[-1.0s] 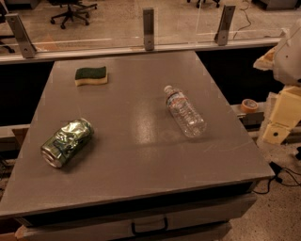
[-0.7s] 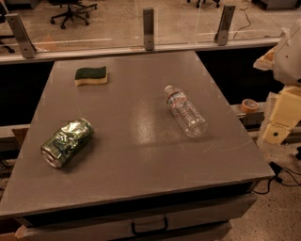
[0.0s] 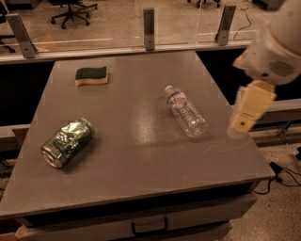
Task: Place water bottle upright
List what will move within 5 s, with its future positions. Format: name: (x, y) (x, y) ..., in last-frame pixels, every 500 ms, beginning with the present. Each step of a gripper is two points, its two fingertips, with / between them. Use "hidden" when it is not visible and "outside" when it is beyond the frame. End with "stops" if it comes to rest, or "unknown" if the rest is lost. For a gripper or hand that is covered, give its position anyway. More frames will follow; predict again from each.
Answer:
clear plastic water bottle: (187, 112) (187, 112) (187, 112) (187, 112) (191, 112) (194, 110) (188, 98) (181, 84) (175, 79) (164, 66) (159, 56)
robot gripper: (235, 136)/(232, 124) (186, 118)/(191, 107) (160, 108)/(176, 96) (160, 107)/(184, 93) (165, 107)/(190, 94) (170, 105)/(191, 94) (165, 89)/(180, 79) (156, 75)/(169, 65) (150, 70)/(162, 60) (141, 59)/(150, 49) (138, 51)/(144, 38)

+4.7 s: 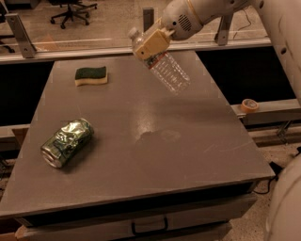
clear plastic water bottle: (160, 62) (158, 53) (157, 51) (157, 53) (157, 55) (158, 60) (159, 66) (158, 71) (158, 78) (159, 84) (159, 85)
robot gripper: (138, 56)/(146, 45) (138, 48)/(143, 35) (140, 46)/(145, 32) (144, 47)/(149, 33) (147, 47)/(153, 33) (149, 52)/(154, 39) (150, 58)/(155, 45) (149, 64)/(154, 50) (150, 72)/(155, 58) (150, 81)/(155, 65) (158, 94)/(159, 55)

